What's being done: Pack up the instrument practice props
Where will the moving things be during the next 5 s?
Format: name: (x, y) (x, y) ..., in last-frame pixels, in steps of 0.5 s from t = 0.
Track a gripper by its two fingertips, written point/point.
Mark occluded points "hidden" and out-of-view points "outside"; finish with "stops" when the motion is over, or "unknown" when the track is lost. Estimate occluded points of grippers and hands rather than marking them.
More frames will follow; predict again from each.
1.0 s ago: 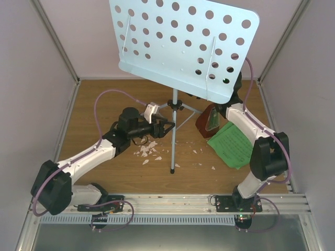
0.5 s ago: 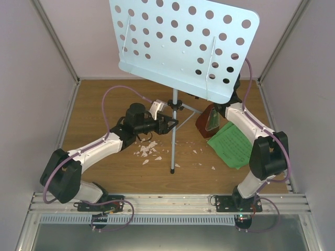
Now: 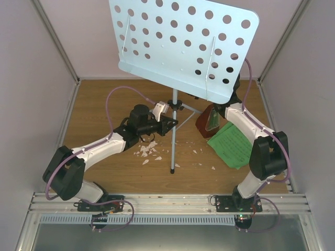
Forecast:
light blue perforated music stand: (181, 65) (162, 65) (162, 68) (165, 72) (166, 73) (170, 73) (170, 73) (166, 75) (158, 95) (151, 105) (141, 109)
robot's left gripper: (176, 121)/(177, 122) (167, 115)/(169, 116) (164, 119)/(165, 120) (157, 118)/(165, 126) (156, 113)/(170, 126) (164, 110)/(179, 122) (169, 112)/(177, 116) (162, 122)/(170, 125) (151, 142)/(159, 144) (148, 149)/(155, 150) (140, 151)/(147, 150)
robot's right gripper: (173, 83)/(173, 79) (161, 91)/(161, 87) (159, 94)/(159, 91) (161, 100)/(161, 96) (161, 100)/(161, 96) (163, 98)/(164, 95) (165, 97)/(166, 93) (162, 98)/(164, 97) (153, 115)/(155, 115) (150, 122)/(152, 122) (163, 118)/(168, 120)

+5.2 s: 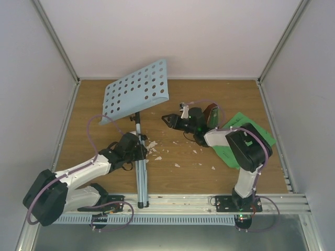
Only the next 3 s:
light blue perforated music stand: (137, 111) (132, 118) (135, 110) (139, 109) stops
robot's left gripper: (139, 152)/(147, 150) (139, 152)/(147, 149) (149, 143)/(156, 139) (153, 138)/(162, 133) (153, 131)/(169, 124) (128, 102)/(145, 98) (82, 127)/(98, 118)
robot's right gripper: (162, 117)/(168, 119) (168, 107)/(176, 105) (184, 106)/(197, 102) (191, 109)/(205, 106) (194, 108)/(211, 104) (234, 89)/(254, 93) (251, 120)/(268, 129)

